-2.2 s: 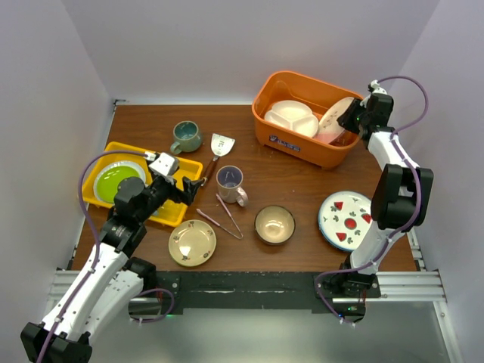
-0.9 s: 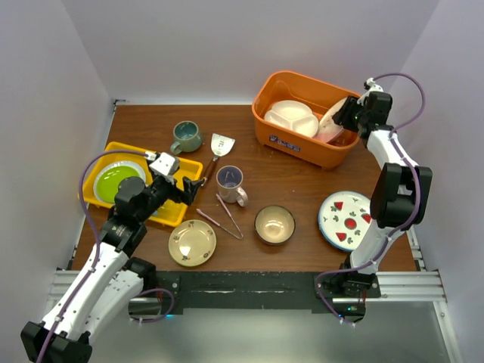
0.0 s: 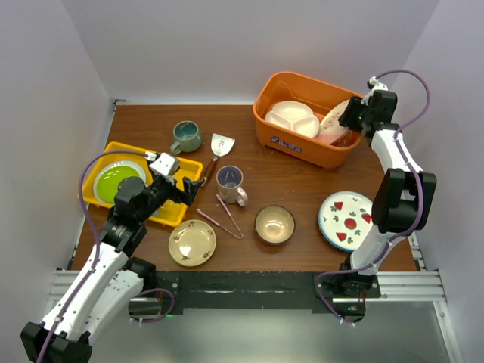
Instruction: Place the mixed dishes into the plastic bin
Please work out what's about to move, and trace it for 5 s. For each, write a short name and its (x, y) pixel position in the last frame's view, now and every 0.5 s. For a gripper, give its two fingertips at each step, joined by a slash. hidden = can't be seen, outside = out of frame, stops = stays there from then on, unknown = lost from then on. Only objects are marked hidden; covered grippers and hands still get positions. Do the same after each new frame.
robot's right gripper: (341, 119)/(352, 122) (351, 121)/(354, 123) (350, 122)/(353, 123) (348, 117)/(351, 119) (344, 116)/(350, 118) (343, 117)/(353, 119) (349, 118)/(360, 120) (350, 120)/(358, 122) (351, 120)/(355, 122) (347, 120)/(351, 121) (344, 119)/(347, 120)

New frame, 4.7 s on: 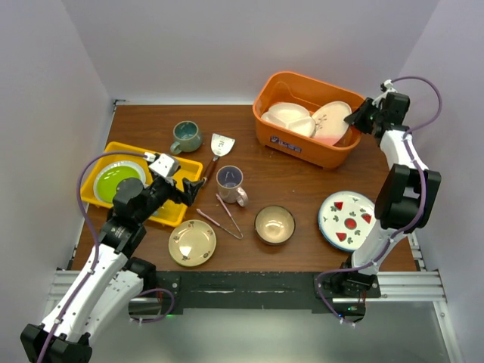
robot's left gripper: (180, 167)/(202, 181) (180, 167)/(202, 181) (180, 167)/(202, 181) (185, 169)/(206, 183) (190, 165)/(210, 179) (190, 167)/(210, 181) (190, 167)/(210, 181) (196, 167)/(214, 181) (226, 173)/(242, 189) (249, 194)/(269, 210) (259, 199)/(278, 216)
robot's right gripper: (345, 120)/(347, 122) (344, 118)/(347, 119) (344, 117)/(346, 119) (343, 113)/(346, 115) (347, 112)/(351, 112) (344, 117)/(357, 118) (348, 117)/(364, 117) (341, 117)/(361, 113) (318, 160)/(333, 147) (310, 183)/(322, 166) (314, 182)/(328, 166)

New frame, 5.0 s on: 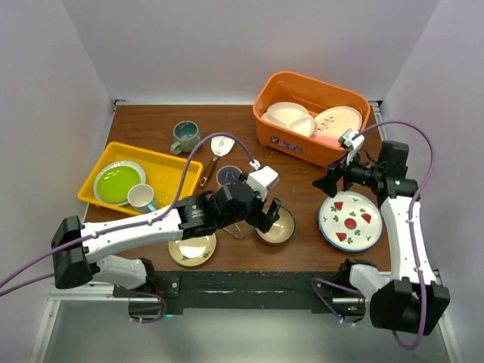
white watermelon-pattern plate: (350, 221) (350, 221) (350, 221) (350, 221) (349, 221) (345, 222) (341, 223) (338, 223) stops
robot's left gripper: (259, 199)/(278, 216) (244, 192)/(263, 211) (244, 194)/(262, 214) (244, 201)/(261, 219) (247, 201)/(264, 219) (252, 203)/(269, 221) (266, 198)/(282, 216) (280, 194)/(297, 211) (295, 196)/(313, 210) (300, 205)/(315, 215) (307, 213)/(316, 218)
robot's right gripper: (314, 182)/(328, 166) (355, 186)/(371, 178) (365, 201)/(382, 195) (368, 209)/(380, 204) (368, 213)/(374, 210) (369, 209)/(370, 209) (362, 207)/(363, 207) (359, 206)/(359, 206) (358, 206)/(358, 206) stops

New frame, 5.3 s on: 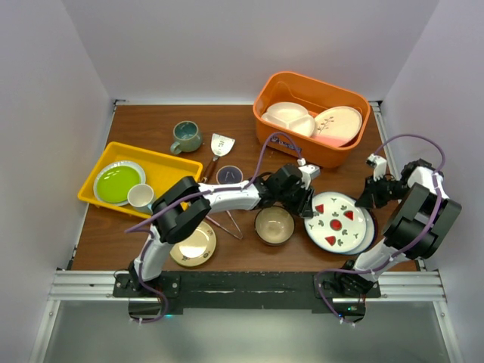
white watermelon-pattern plate: (335, 222) (333, 218) (330, 213) (322, 208) (318, 205) (314, 202) (311, 196) (310, 183) (308, 163) (310, 123) (310, 101)
robot's left gripper: (308, 213)/(313, 216) (307, 211)/(311, 212) (311, 195)/(314, 197) (306, 189)/(308, 190) (306, 185)/(308, 186) (301, 178)/(303, 180) (301, 169)/(303, 172) (281, 131)/(296, 143) (222, 130)/(248, 147) (201, 170)/(225, 185) (198, 182)/(221, 195)
robot's right gripper: (355, 204)/(355, 204) (355, 202)/(356, 200) (347, 202)/(357, 193) (335, 201)/(343, 189) (328, 193)/(331, 181) (325, 190)/(325, 189) (328, 184)/(328, 183) (326, 174)/(327, 173) (327, 156)/(328, 155) (329, 123)/(330, 123) (327, 104)/(328, 104)

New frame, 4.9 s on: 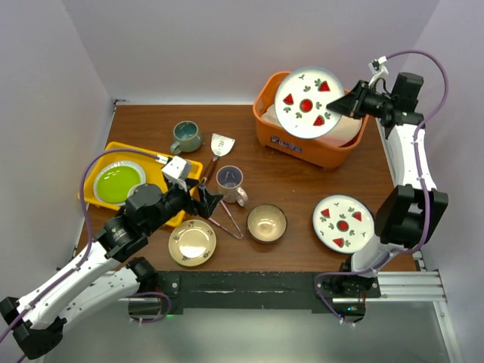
white watermelon-pattern plate: (309, 102) (311, 96) (318, 100) (325, 106) (329, 115) (326, 120) (322, 122) (311, 123) (307, 124) stops
robot's left gripper: (199, 181)/(222, 194) (199, 186)/(222, 198) (199, 188)/(222, 200) (200, 190)/(222, 203) (201, 191)/(223, 204) (201, 192)/(223, 204) (202, 192)/(224, 205) (206, 195)/(226, 208) (212, 198)/(231, 210) (226, 212)/(246, 225) (231, 214)/(252, 228)
robot's right gripper: (328, 106)/(329, 106) (328, 100)/(329, 101) (333, 100)/(334, 101) (340, 113)/(341, 113) (344, 119)/(345, 120) (341, 122)/(346, 125) (340, 117)/(351, 123) (346, 109)/(360, 114) (335, 118)/(350, 116) (314, 168)/(324, 158) (322, 190)/(330, 177)

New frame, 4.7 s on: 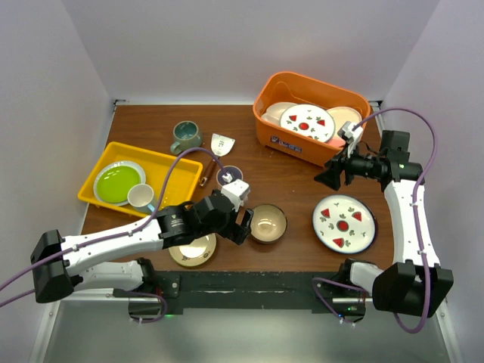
white watermelon-pattern plate: (344, 225) (344, 225) (344, 225) (344, 225) (344, 225) (344, 225) (342, 227) (329, 223) (322, 214) (318, 205) (314, 196)
robot's left gripper: (229, 216)/(250, 230) (237, 210)/(258, 224) (294, 197)/(313, 210) (307, 206)/(320, 213) (310, 212)/(317, 216) (313, 213)/(317, 215) (318, 210)/(318, 210) (308, 201)/(308, 201) (296, 189)/(296, 189) (295, 180)/(296, 180) (294, 174)/(294, 174)
robot's right gripper: (315, 177)/(324, 165) (325, 197)/(334, 184) (342, 190)/(356, 184) (344, 189)/(356, 184) (344, 189)/(357, 183) (344, 189)/(357, 184) (344, 190)/(357, 184) (343, 194)/(356, 186) (340, 194)/(349, 186) (328, 191)/(336, 183) (326, 188)/(328, 184)

